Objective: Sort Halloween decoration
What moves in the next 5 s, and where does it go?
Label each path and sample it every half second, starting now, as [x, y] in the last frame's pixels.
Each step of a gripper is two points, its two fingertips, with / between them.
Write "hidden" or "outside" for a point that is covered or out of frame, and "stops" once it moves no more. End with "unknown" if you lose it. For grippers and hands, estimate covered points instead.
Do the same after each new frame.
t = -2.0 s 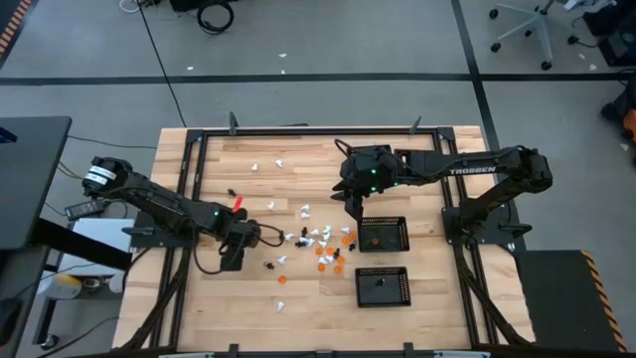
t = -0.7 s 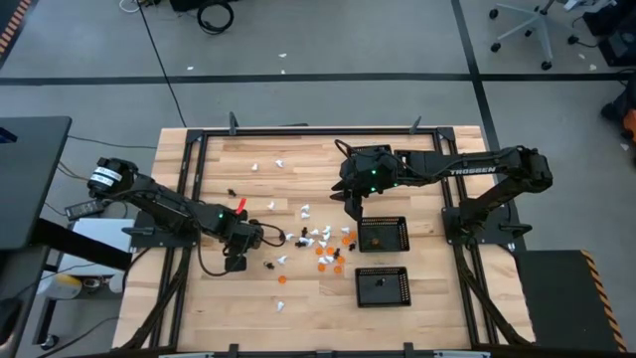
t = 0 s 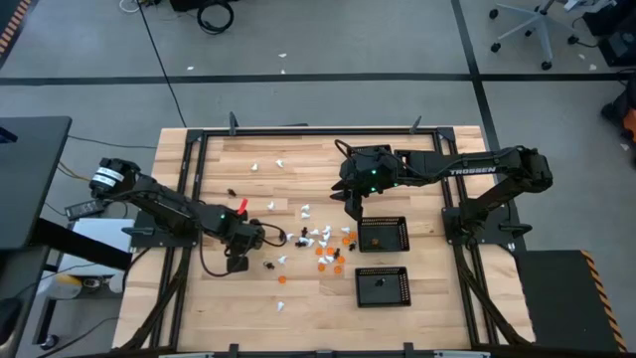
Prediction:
white ghost figurine: [305, 215] [305, 215] [305, 215] [305, 215] hidden hidden hidden hidden hidden hidden [360, 169]
robot's left gripper: [246, 246]/[246, 246] [265, 234]/[265, 234] [271, 233]/[273, 239] [297, 209]/[300, 217] [311, 209]/[311, 219] [307, 209]/[306, 219] [306, 214]/[305, 223] [306, 215]/[306, 219] [312, 212]/[312, 215] [319, 204]/[320, 207] [350, 174]/[351, 177]
robot's right gripper: [330, 197]/[332, 189] [331, 193]/[333, 186] [332, 190]/[333, 183] [349, 179]/[351, 172] [353, 181]/[356, 174] [353, 182]/[356, 175] [352, 182]/[355, 175] [352, 182]/[355, 175] [354, 180]/[357, 174] [360, 176]/[363, 170] [362, 174]/[365, 168]

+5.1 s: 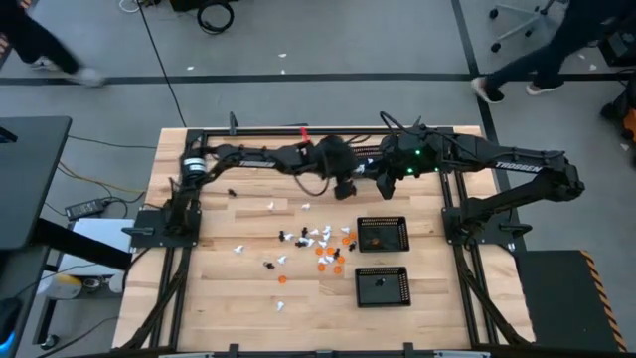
white ghost figurine: [360, 169] [369, 163] stops
robot's left gripper: [356, 168]/[357, 171] [361, 163]/[362, 166] [359, 160]/[362, 169] [349, 157]/[352, 166] [330, 167]/[333, 175] [290, 171]/[296, 177] [304, 201]/[305, 212] [306, 203]/[308, 215] [307, 207]/[308, 213] [308, 207]/[309, 211] [316, 204]/[317, 209]
robot's right gripper: [362, 174]/[366, 168] [371, 165]/[374, 159] [371, 166]/[375, 159] [375, 171]/[378, 164] [372, 194]/[374, 187] [365, 193]/[368, 186] stops

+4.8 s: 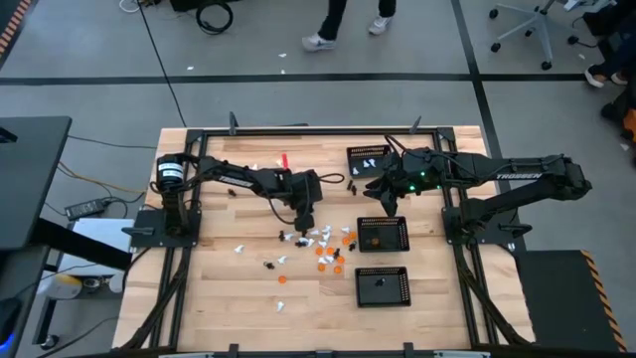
robot's left gripper: [313, 205]/[314, 210] [331, 194]/[332, 198] [366, 161]/[367, 165] [367, 157]/[370, 164] [361, 165]/[363, 174] [340, 185]/[341, 193] [279, 200]/[284, 206] [265, 197]/[274, 206] [265, 204]/[274, 212] [269, 209]/[272, 212] [276, 209]/[278, 212]
robot's right gripper: [363, 193]/[366, 187] [368, 192]/[371, 186] [369, 189]/[372, 183] [370, 185]/[374, 179] [376, 178]/[379, 172] [376, 179]/[380, 173] [366, 179]/[369, 172] [360, 184]/[363, 177] stops

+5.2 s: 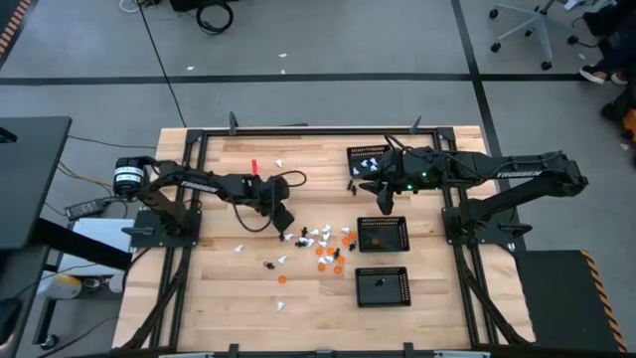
white ghost figurine: hidden [303, 203] [338, 181] [367, 164] [365, 168] [365, 170] [365, 171] hidden hidden hidden hidden
robot's left gripper: [283, 209]/[285, 212] [303, 202]/[305, 205] [343, 177]/[344, 180] [364, 161]/[366, 164] [357, 160]/[362, 168] [340, 166]/[343, 173] [301, 216]/[302, 223] [315, 227]/[318, 238] [313, 226]/[316, 238] [314, 229]/[315, 235] [314, 228]/[315, 231]
robot's right gripper: [359, 185]/[362, 178] [359, 185]/[362, 178] [359, 186]/[362, 179] [368, 180]/[371, 173] [371, 175]/[374, 168] [370, 173]/[373, 166] [363, 170]/[367, 163] [355, 171]/[358, 164] stops

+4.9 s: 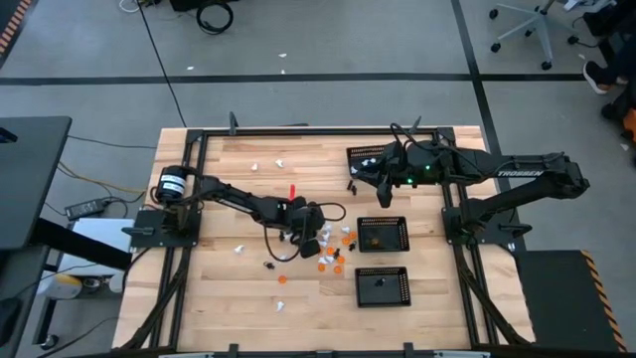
robot's left gripper: [314, 229]/[315, 232] [317, 224]/[318, 226] [337, 199]/[338, 202] [357, 159]/[358, 161] [360, 160]/[362, 163] [353, 158]/[358, 166] [353, 175]/[354, 182] [317, 224]/[317, 231] [282, 236]/[286, 246] [279, 228]/[285, 241] [281, 232]/[284, 240]
robot's right gripper: [357, 176]/[360, 169] [360, 174]/[362, 167] [369, 165]/[372, 158] [371, 161]/[374, 155] [372, 159]/[375, 153] [375, 159]/[378, 152] [377, 194]/[377, 185] [373, 198]/[373, 190] [355, 208]/[355, 200] stops

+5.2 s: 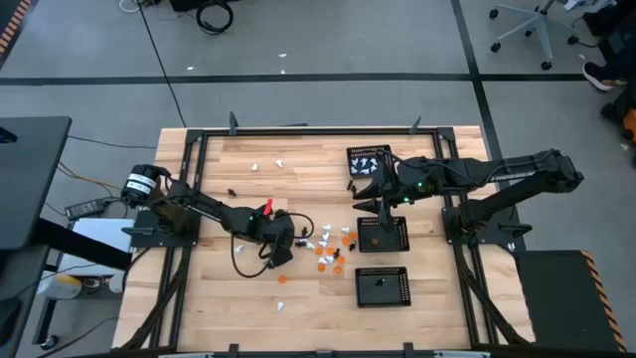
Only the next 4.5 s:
small black Halloween figurine: hidden hidden [315, 237] [353, 243] [372, 272] [388, 295] stops
robot's left gripper: [282, 234]/[284, 239] [285, 232]/[286, 235] [311, 234]/[312, 237] [359, 245]/[358, 248] [379, 280]/[379, 283] [378, 277]/[375, 288] [351, 248]/[350, 257] [296, 221]/[298, 228] [273, 209]/[277, 213] [268, 205]/[271, 209]
robot's right gripper: [353, 206]/[353, 198] [359, 200]/[359, 192] [363, 189]/[364, 181] [365, 170]/[367, 162] [393, 152]/[395, 145] [392, 157]/[394, 151] [383, 178]/[383, 171] [350, 219]/[351, 212] [331, 232]/[331, 224] [327, 231]/[327, 222]

